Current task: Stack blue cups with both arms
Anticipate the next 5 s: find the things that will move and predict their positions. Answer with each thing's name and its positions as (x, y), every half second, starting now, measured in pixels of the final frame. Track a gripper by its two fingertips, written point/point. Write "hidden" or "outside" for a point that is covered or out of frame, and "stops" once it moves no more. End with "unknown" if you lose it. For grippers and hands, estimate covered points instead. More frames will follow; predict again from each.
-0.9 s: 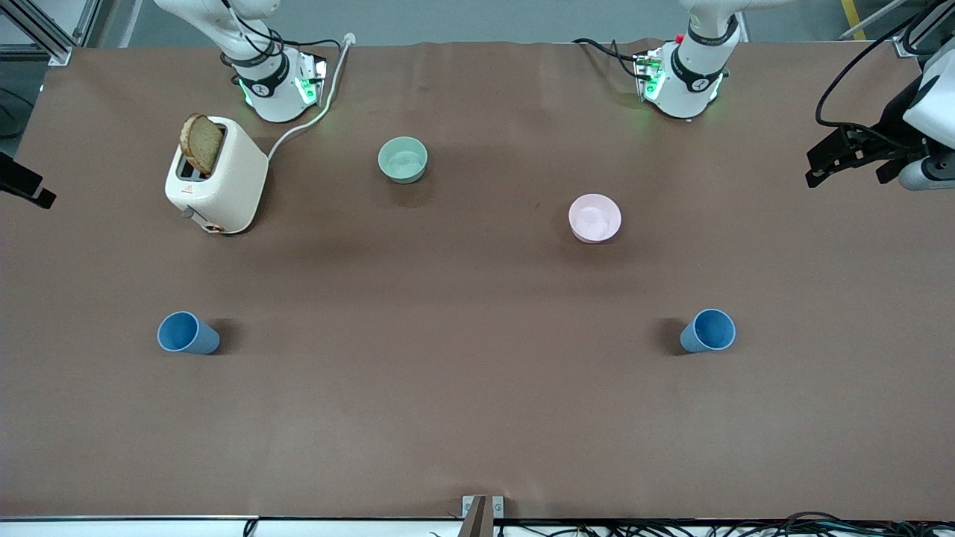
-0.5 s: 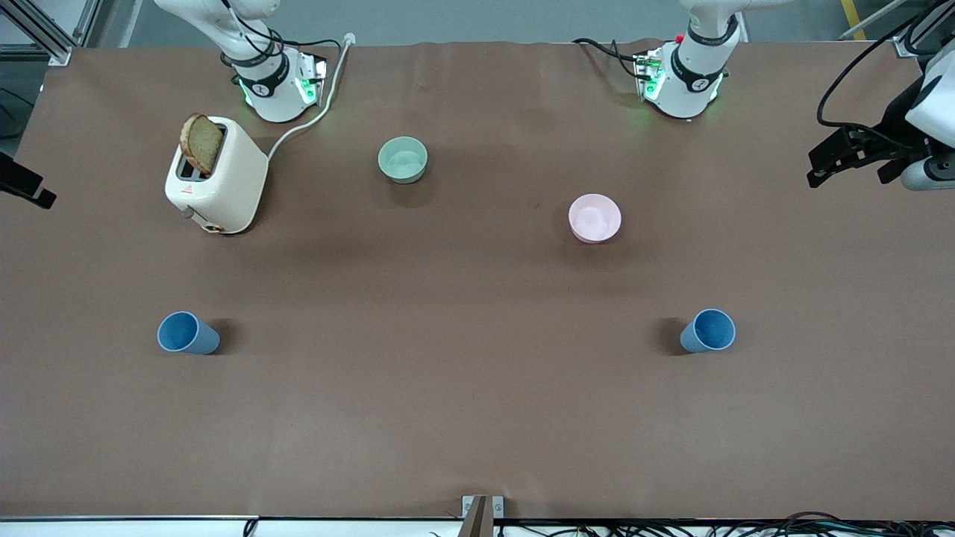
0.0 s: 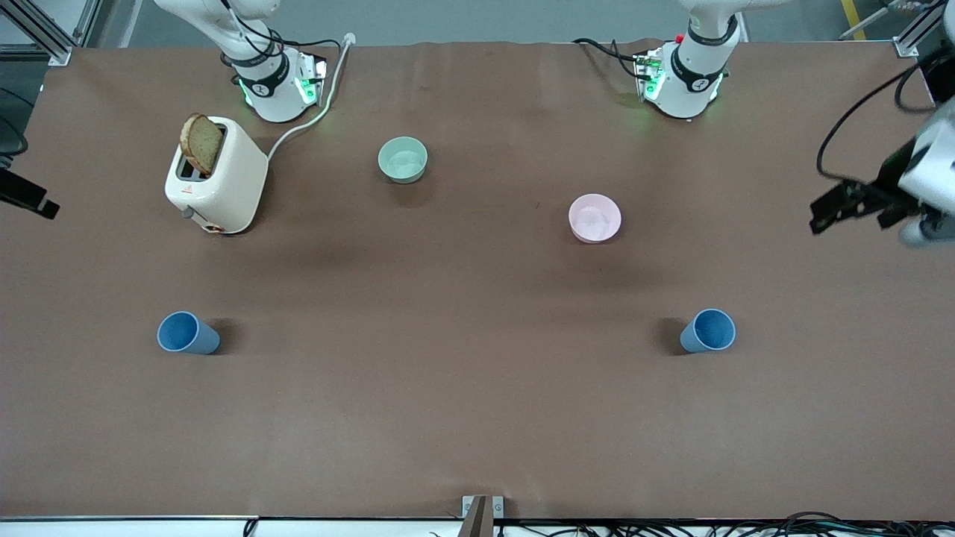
blue cup: (188, 333) (188, 333) (188, 333) (188, 333) (188, 333) (188, 332) (167, 305) (164, 274) (250, 274) (310, 274) (415, 264)
blue cup: (709, 331) (709, 331) (709, 331) (709, 331) (709, 331) (677, 326) (575, 298) (499, 278) (481, 277) stops
robot's left gripper: (814, 232)/(876, 226) (752, 316)/(800, 313) (718, 329)/(756, 327) (716, 329)/(738, 327) (724, 331)/(727, 331) (694, 327)/(696, 327) (565, 292)/(567, 292) (513, 277)/(515, 277) (496, 274)/(498, 274) (485, 286)/(512, 284) (570, 303)/(619, 292)
robot's right gripper: outside/(55, 214) (59, 287)/(109, 296) (124, 315)/(166, 320) (142, 325)/(182, 330) (148, 335)/(175, 338) (168, 333)/(174, 334) (137, 320)/(139, 321) (144, 272)/(146, 273) (229, 274)/(231, 274) (292, 273)/(294, 274) (394, 262)/(396, 262)

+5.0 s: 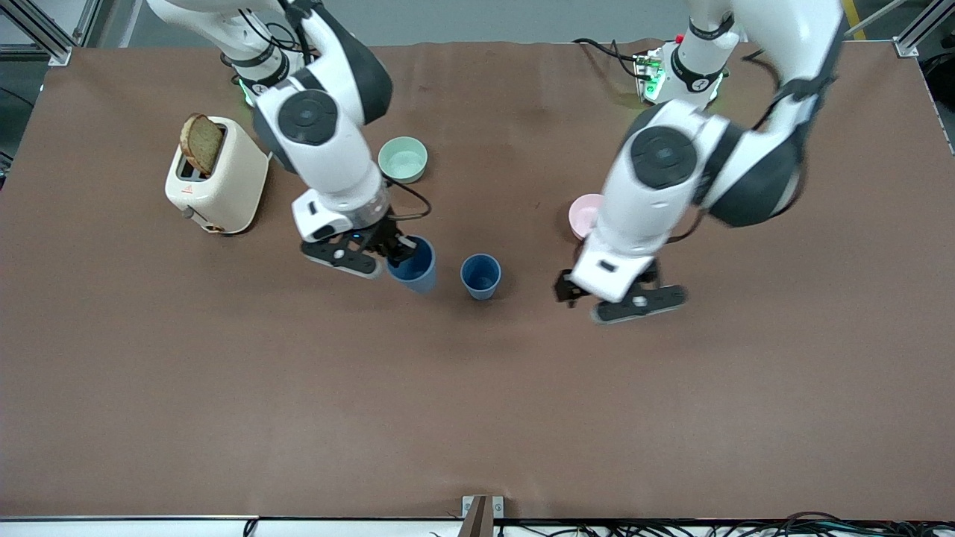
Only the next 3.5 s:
blue cup: (413, 264) (473, 263) (477, 264) (480, 266) stops
robot's left gripper: (566, 303)/(615, 292) (716, 286)/(777, 273) (759, 254)/(822, 237) (826, 208)/(889, 193) (814, 178)/(876, 169) (786, 177)/(848, 175) (790, 177)/(853, 174) (794, 177)/(856, 174)
robot's right gripper: (391, 262)/(393, 262) (450, 257)/(451, 257) (458, 258)/(460, 258) (457, 258)/(460, 259) (456, 262)/(463, 264) (406, 264)/(444, 279) (229, 258)/(272, 288) (71, 204)/(124, 225)

